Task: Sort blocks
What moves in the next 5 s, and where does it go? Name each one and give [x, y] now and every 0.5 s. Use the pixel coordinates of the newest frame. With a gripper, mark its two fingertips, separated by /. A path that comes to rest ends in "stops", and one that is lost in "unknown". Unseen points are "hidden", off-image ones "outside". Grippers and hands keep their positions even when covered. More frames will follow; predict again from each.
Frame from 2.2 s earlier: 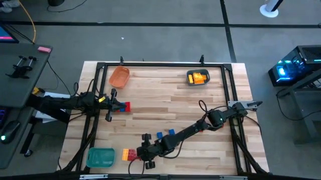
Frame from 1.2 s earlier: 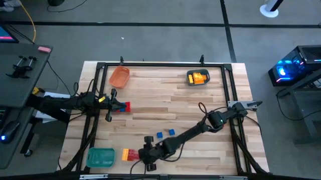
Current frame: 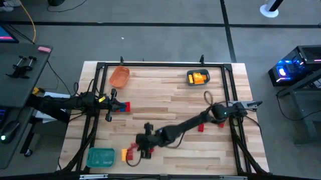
red rectangular block: [134, 147] [133, 115] [130, 87] [122, 74] [121, 73] [119, 80] stops
robot's left gripper: [127, 106]/[127, 106] [127, 106]/[127, 106] [127, 106]/[127, 106] [127, 106]/[127, 106] [127, 107]/[127, 107] [127, 107]/[127, 107] [127, 107]/[127, 107] [127, 107]/[127, 107] [123, 99]/[123, 99] [136, 105]/[136, 105] [125, 110]/[127, 111]
robot's right gripper: [138, 141]/[138, 141] [147, 98]/[147, 98] [134, 85]/[134, 85] [125, 75]/[125, 75] [124, 75]/[124, 75] [121, 77]/[124, 76] [122, 72]/[125, 70] [161, 101]/[165, 93] [189, 132]/[197, 127] [194, 136]/[201, 130] [189, 138]/[196, 133]

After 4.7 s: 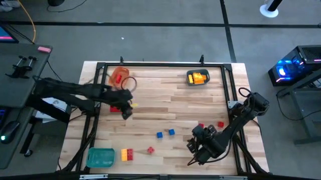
red rectangular block: hidden hidden [129, 106] [135, 106] [139, 105] [138, 108] [138, 108] [136, 103] [125, 78] [119, 80] [118, 82]
robot's left gripper: [132, 108]/[132, 108] [126, 108]/[129, 110] [127, 106]/[129, 107] [127, 105]/[127, 105] [136, 106]/[136, 106] [138, 105]/[141, 108] [135, 104]/[142, 109] [136, 109]/[139, 111] [118, 77]/[121, 78] [117, 78]/[121, 79] [115, 80]/[123, 84]
robot's right gripper: [191, 138]/[198, 132] [188, 137]/[194, 132] [187, 137]/[193, 131] [187, 138]/[192, 132] [185, 137]/[191, 132] [184, 139]/[190, 134] [184, 140]/[190, 134] [185, 140]/[190, 134] [182, 142]/[188, 137] [177, 135]/[183, 132] [176, 134]/[182, 130]

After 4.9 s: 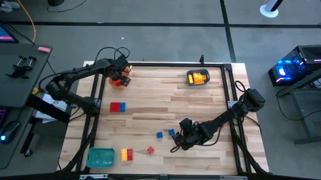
blue rectangular block: [122, 107] [122, 107] [126, 108] [129, 108] [131, 108] [132, 107] [135, 106] [142, 105] [145, 105] stops
red rectangular block: [117, 107] [117, 107] [121, 108] [124, 109] hidden hidden hidden hidden hidden [121, 100] [121, 99]
robot's left gripper: [115, 77]/[123, 82] [113, 99]/[119, 102] [115, 105]/[115, 105] [123, 108]/[123, 108] [134, 105]/[134, 105] [129, 109]/[132, 110] [128, 112]/[135, 113] [124, 109]/[131, 110] [114, 97]/[122, 99] stops
robot's right gripper: [176, 134]/[182, 130] [176, 135]/[182, 130] [174, 134]/[180, 129] [174, 134]/[180, 128] [174, 134]/[180, 128] [174, 134]/[180, 128] [174, 134]/[179, 127] stops

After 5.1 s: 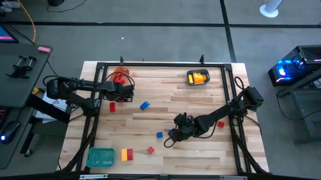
red rectangular block: [121, 98] [121, 98] [121, 98] [122, 97] [125, 90] [123, 77] stops
robot's left gripper: [117, 98]/[124, 99] [118, 98]/[125, 99] [118, 98]/[125, 99] [119, 98]/[125, 99] [126, 85]/[129, 86] [116, 75]/[119, 76] [119, 71]/[127, 73] [116, 95]/[124, 99] [110, 105]/[119, 105] [108, 106]/[117, 106] [117, 108]/[126, 106]
robot's right gripper: [172, 130]/[177, 125] [171, 129]/[177, 125] [171, 129]/[177, 125] [171, 129]/[177, 125] [170, 127]/[176, 123] [166, 125]/[172, 122] [166, 126]/[172, 123] [169, 134]/[175, 130] stops

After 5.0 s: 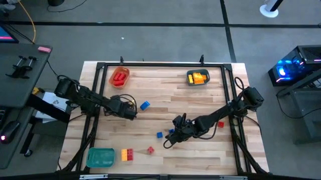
robot's left gripper: [117, 108]/[126, 106] [120, 107]/[128, 104] [119, 103]/[126, 98] [121, 102]/[129, 101] [129, 104]/[132, 104] [117, 74]/[120, 75] [116, 73]/[124, 75] [135, 90]/[139, 93] [141, 92]/[144, 96] stops
robot's right gripper: [169, 134]/[175, 130] [169, 134]/[175, 130] [169, 134]/[175, 130] [169, 134]/[174, 129] [169, 134]/[174, 129] [167, 131]/[173, 128] [165, 131]/[171, 128] [185, 148]/[191, 144] [201, 126]/[210, 126] [196, 129]/[204, 130] [201, 127]/[204, 127]

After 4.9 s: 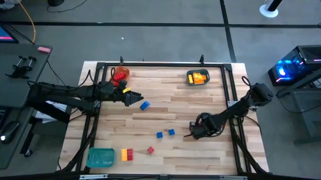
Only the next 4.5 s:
red square block: hidden [181, 114] [160, 111] [157, 114] [156, 117] [156, 120] [156, 123] stops
robot's left gripper: [141, 95]/[144, 98] [144, 91]/[147, 96] [159, 106]/[156, 117] [159, 108]/[157, 120] [158, 114]/[155, 124] [159, 118]/[156, 126] [163, 118]/[160, 128] [162, 116]/[159, 127] [159, 120]/[157, 128] [158, 121]/[156, 127]
robot's right gripper: [200, 127]/[205, 128] [183, 113]/[183, 113] [161, 111]/[161, 111] [157, 116]/[157, 116] [157, 118]/[157, 118] [157, 119]/[157, 119] [158, 124]/[158, 124] [156, 125]/[156, 125] [155, 123]/[155, 123] [155, 123]/[155, 123]

